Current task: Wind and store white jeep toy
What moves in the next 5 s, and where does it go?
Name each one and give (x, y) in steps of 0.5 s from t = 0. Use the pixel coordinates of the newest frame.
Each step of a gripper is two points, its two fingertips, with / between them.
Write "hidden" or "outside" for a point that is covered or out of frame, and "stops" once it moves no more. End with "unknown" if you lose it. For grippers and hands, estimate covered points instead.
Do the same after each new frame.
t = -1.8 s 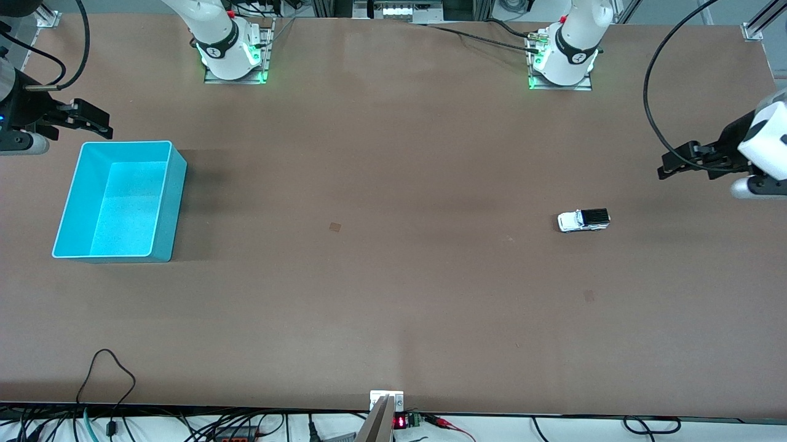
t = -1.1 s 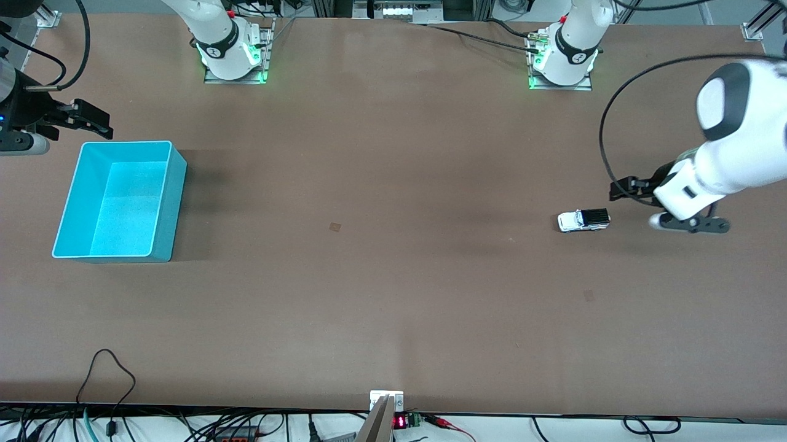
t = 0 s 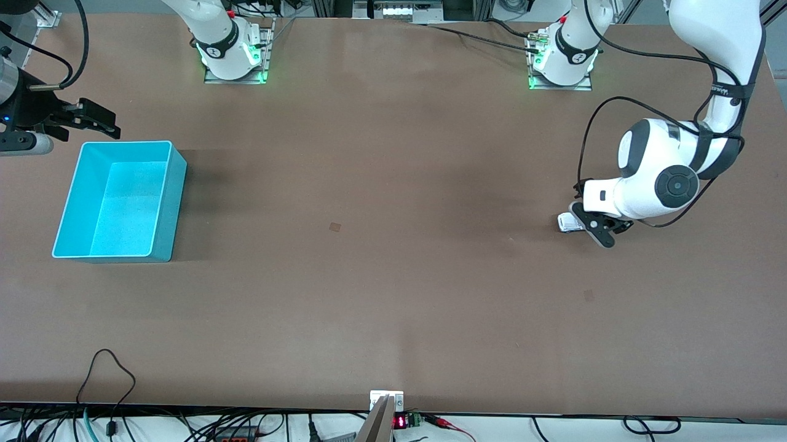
robot's left gripper: (578, 196)/(602, 221) (583, 201)/(594, 233) (587, 202)/(594, 233) (587, 203)/(592, 234) (588, 202)/(592, 231) (588, 210)/(590, 228) (588, 216)/(590, 233) (586, 221)/(588, 238) stops

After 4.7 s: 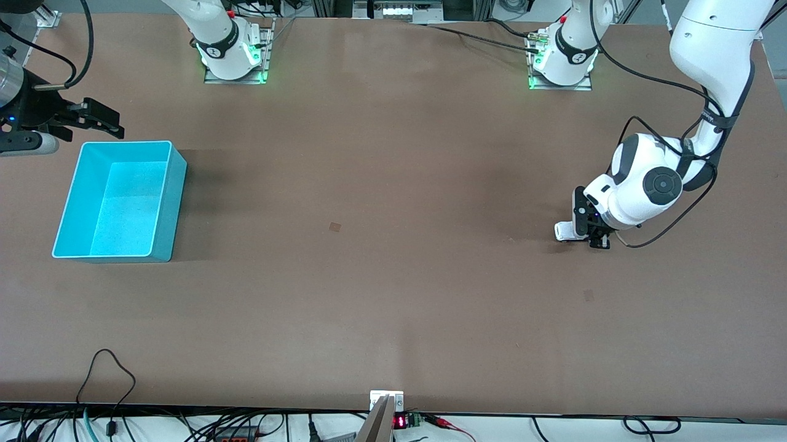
white toy jeep with black roof: (580, 230) (580, 230) (584, 230) (597, 231) (613, 232) (629, 232) (639, 233) (645, 233) (649, 233) (612, 233) (563, 233)
robot's left gripper: (587, 222)/(587, 239) (587, 222)/(587, 239) (589, 222)/(590, 239) (604, 223)/(605, 240) (621, 224)/(622, 241) (636, 225)/(636, 242) (646, 225)/(647, 243) (653, 226)/(653, 243) (656, 225)/(657, 244) (660, 218)/(659, 250) (654, 218)/(652, 252)

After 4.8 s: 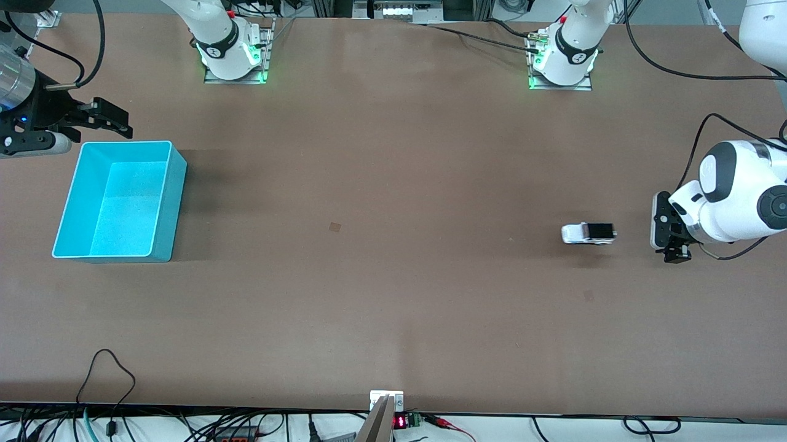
white toy jeep with black roof: (589, 233) (525, 232) (446, 231) (367, 230) (289, 228) (236, 227) (209, 227) stops
robot's left gripper: (661, 216)/(660, 250) (629, 220)/(624, 255) (587, 215)/(593, 251) (588, 226)/(613, 260) (609, 240)/(648, 264) (636, 235)/(682, 245) (653, 227)/(698, 231) (665, 215)/(711, 217) (668, 199)/(716, 199) (669, 190)/(716, 189) (672, 189)/(720, 187)
robot's right gripper: (81, 137)/(128, 134) (81, 138)/(128, 134) (82, 139)/(129, 136) (81, 139)/(128, 136) (90, 138)/(135, 134) (107, 140)/(149, 134) (118, 151)/(158, 139) (143, 175)/(174, 149) (164, 192)/(183, 160) (182, 214)/(193, 182) (190, 229)/(198, 197)

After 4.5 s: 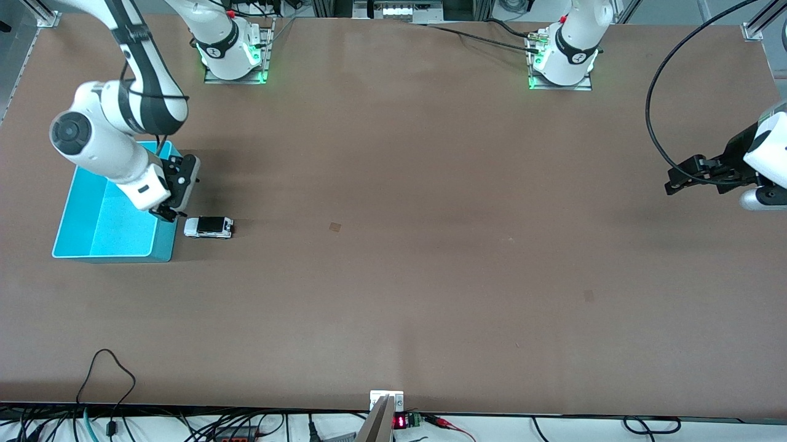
white toy jeep with black roof: (209, 227) (209, 227) (209, 227) (209, 227) (208, 228) (195, 224) (167, 208) (136, 188) (129, 184) (138, 193) (138, 194)
robot's left gripper: (669, 190)/(716, 189) (672, 189)/(720, 187) (673, 185)/(720, 183) (670, 177)/(718, 176) (673, 173)/(721, 172) stops
robot's right gripper: (182, 215)/(193, 183) (190, 229)/(198, 198) (203, 240)/(209, 209) (212, 241)/(217, 211) (215, 237)/(219, 220) (198, 241)/(208, 224) (160, 219)/(180, 206) (121, 198)/(144, 195) (109, 192)/(130, 194) (126, 203)/(145, 204) (127, 205)/(146, 206)

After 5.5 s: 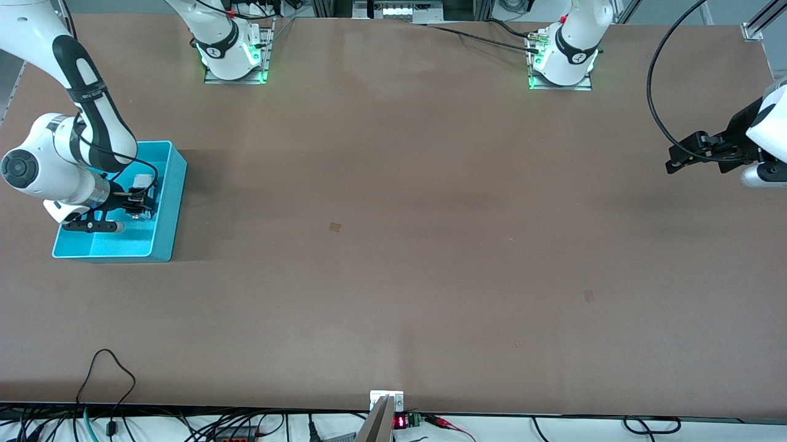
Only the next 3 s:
robot's right gripper: (129, 206)/(149, 207) (107, 206)/(140, 206) (75, 185)/(115, 185) (46, 167)/(92, 165) (41, 161)/(89, 158) (56, 149)/(103, 146) (51, 148)/(98, 146)

